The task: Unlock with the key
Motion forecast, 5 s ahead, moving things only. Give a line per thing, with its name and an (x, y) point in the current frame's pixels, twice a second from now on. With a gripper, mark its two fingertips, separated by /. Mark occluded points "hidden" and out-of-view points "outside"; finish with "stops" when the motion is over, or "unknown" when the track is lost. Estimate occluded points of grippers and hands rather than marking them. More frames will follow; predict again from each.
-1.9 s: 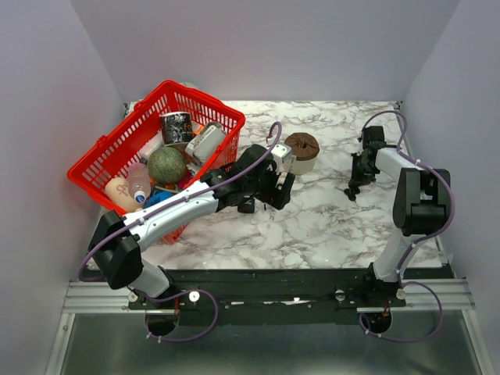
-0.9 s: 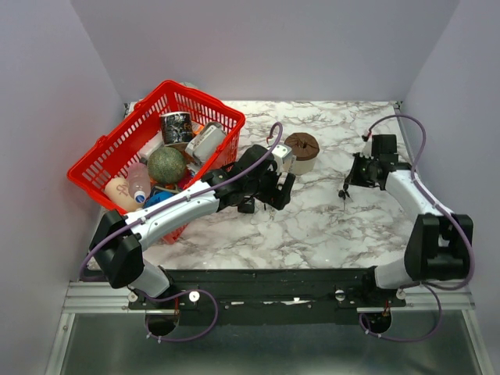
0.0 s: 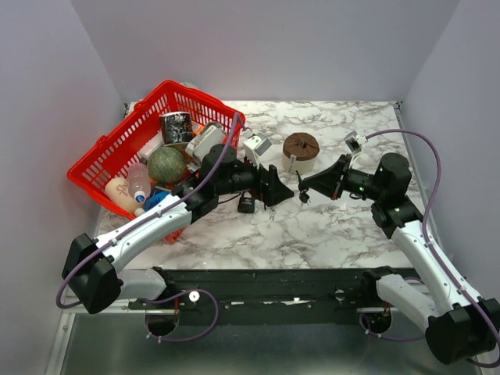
black-headed keys: (302, 191) (293, 202) (290, 202) (288, 203) (288, 205) (289, 205) (289, 198) (312, 193) stops
robot's left gripper: (278, 179)/(293, 192) (286, 180)/(294, 190) (290, 185)/(291, 185) (290, 187)/(290, 187) (290, 187)/(290, 187) (290, 188)/(290, 188) (280, 180)/(293, 193) (265, 186)/(287, 197) (240, 194)/(263, 200) (236, 199)/(256, 203) (242, 203)/(256, 207)
robot's right gripper: (303, 181)/(303, 181) (292, 189)/(292, 189) (290, 191)/(290, 191) (291, 198)/(293, 192) (290, 203)/(292, 196) (288, 199)/(288, 199) (290, 194)/(290, 194) (315, 188)/(315, 188) stops

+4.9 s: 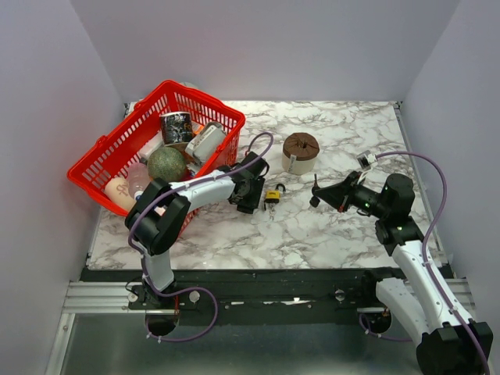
black padlock: (246, 203) (250, 204) (287, 170) (298, 164) (277, 169) (275, 170) (275, 171) (275, 171) (275, 170) (275, 167) (275, 164)
black-headed keys: (315, 195) (316, 196) (320, 195) (322, 192) (295, 213) (284, 209) (280, 205) (279, 203) (278, 202) (276, 199) (275, 195)
robot's left gripper: (242, 203)/(255, 206) (246, 203)/(260, 206) (282, 172)/(294, 174) (294, 165)/(303, 164) (273, 170)/(285, 169) (271, 172)/(283, 171) (270, 173)/(283, 172) (271, 174)/(283, 173) (270, 174)/(283, 172) (270, 170)/(283, 168) (270, 167)/(282, 166)
robot's right gripper: (316, 191)/(316, 191) (317, 192)/(317, 192) (321, 191)/(321, 191) (323, 188)/(323, 188) (295, 209)/(295, 209) (284, 206)/(284, 206) (280, 201)/(280, 201) (279, 200)/(279, 200) (279, 197)/(279, 197) (277, 193)/(277, 193) (276, 190)/(276, 190)

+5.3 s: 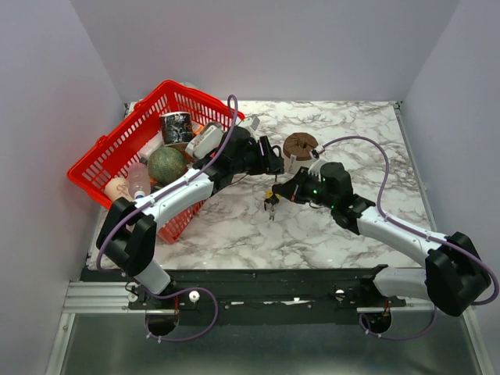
black padlock: (275, 162) (275, 162) (274, 161) (276, 160) (279, 160) (283, 169) (284, 185) hidden hidden hidden hidden
black-headed keys: (275, 194) (275, 193) (275, 192) (276, 190) (280, 190) (285, 198) (291, 217) (294, 227) stops
robot's left gripper: (271, 166)/(283, 164) (272, 165)/(284, 163) (270, 164)/(282, 162) (272, 163)/(285, 162) (274, 164)/(287, 163) (278, 169)/(290, 169) (279, 185)/(292, 186) (257, 193)/(270, 193) (237, 221)/(251, 222) (236, 223)/(256, 225) (236, 227)/(256, 230)
robot's right gripper: (276, 188)/(276, 188) (277, 187)/(277, 187) (276, 186)/(276, 186) (278, 184)/(278, 184) (282, 185)/(282, 185) (288, 190)/(288, 190) (293, 215)/(293, 215) (297, 225)/(297, 225) stops

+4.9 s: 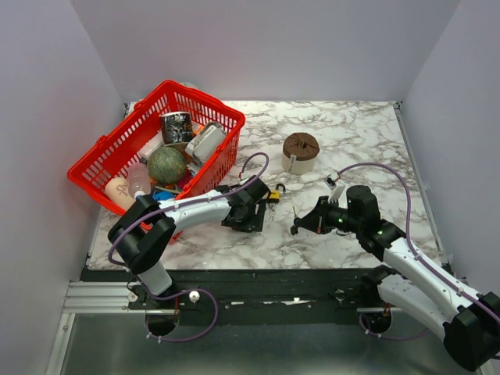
black padlock: hidden hidden hidden (280, 184) (280, 184) (279, 183) (280, 181) (280, 178) (280, 175) (281, 171) (283, 168)
black-headed keys: (295, 225) (294, 225) (293, 226) (288, 224) (281, 216) (280, 213) (279, 209) (279, 205) (278, 201) (281, 199) (283, 195)
robot's left gripper: (236, 226)/(257, 230) (238, 227)/(254, 229) (256, 216)/(271, 218) (274, 189)/(287, 188) (274, 191)/(287, 190) (274, 191)/(287, 190) (274, 189)/(287, 188) (275, 186)/(288, 185) (275, 184)/(288, 183) (276, 181)/(290, 180) (279, 177)/(292, 177)
robot's right gripper: (297, 222)/(297, 222) (297, 222)/(297, 222) (296, 225)/(296, 225) (291, 224)/(291, 224) (284, 213)/(284, 213) (282, 208)/(282, 208) (283, 205)/(283, 205) (281, 201)/(281, 201) (281, 197)/(281, 197) (284, 193)/(284, 193) (286, 189)/(286, 189)

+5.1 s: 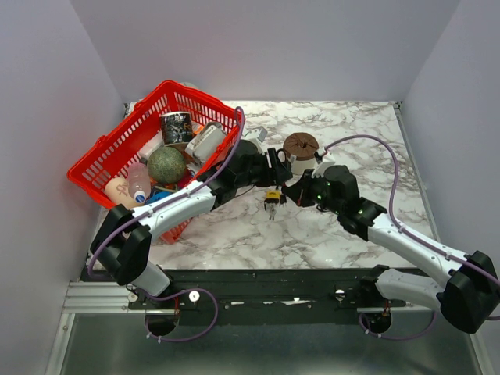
black padlock: (283, 167) (286, 162) (290, 160) (292, 158) (293, 157) (294, 158) (295, 157) (296, 154) (299, 150) stops
black-headed keys: (284, 195) (285, 189) (289, 187) (290, 186) (290, 183) (289, 183) (290, 182) (292, 180) (294, 178) (296, 177) (299, 178)
robot's left gripper: (279, 177)/(292, 176) (281, 171)/(294, 171) (284, 170)/(298, 171) (288, 168)/(302, 169) (288, 167)/(302, 168) (288, 168)/(302, 169) (290, 167)/(304, 168) (292, 164)/(306, 166) (297, 162)/(309, 166) (299, 159)/(310, 164) (298, 158)/(310, 163)
robot's right gripper: (286, 188)/(286, 188) (288, 182)/(288, 182) (291, 181)/(291, 181) (295, 178)/(295, 178) (294, 174)/(294, 174) (294, 173)/(294, 173) (295, 171)/(295, 171) (297, 170)/(297, 170) (300, 169)/(300, 169) stops

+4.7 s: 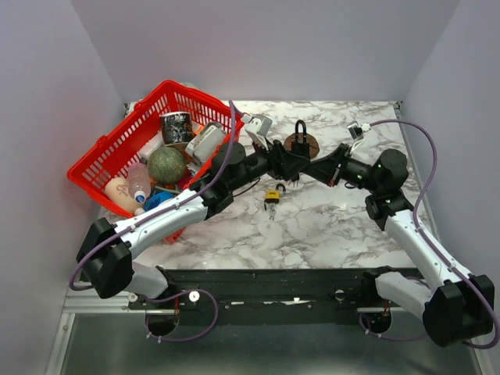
black padlock: (301, 144) (298, 153) (294, 177) (290, 214) (288, 223) (287, 228) (282, 218) (281, 211) (282, 214) (283, 224) (281, 220)
black-headed keys: (296, 176) (301, 180) (292, 202) (281, 238) (277, 247) (275, 249) (270, 237) hidden hidden (269, 243) (268, 240)
robot's left gripper: (299, 157)/(310, 162) (298, 163)/(310, 169) (290, 183)/(302, 189) (286, 220)/(290, 232) (285, 233)/(285, 243) (285, 232)/(285, 243) (279, 220)/(284, 232) (269, 210)/(279, 222) (276, 221)/(282, 234) (278, 224)/(282, 238) (275, 217)/(281, 231)
robot's right gripper: (301, 165)/(301, 165) (302, 170)/(304, 168) (308, 182)/(320, 176) (308, 187)/(316, 171) (298, 216)/(294, 199) (293, 214)/(292, 206) (292, 206)/(292, 204) (291, 202)/(291, 202) (292, 204)/(298, 193) (291, 211)/(292, 201) (293, 209)/(293, 207)

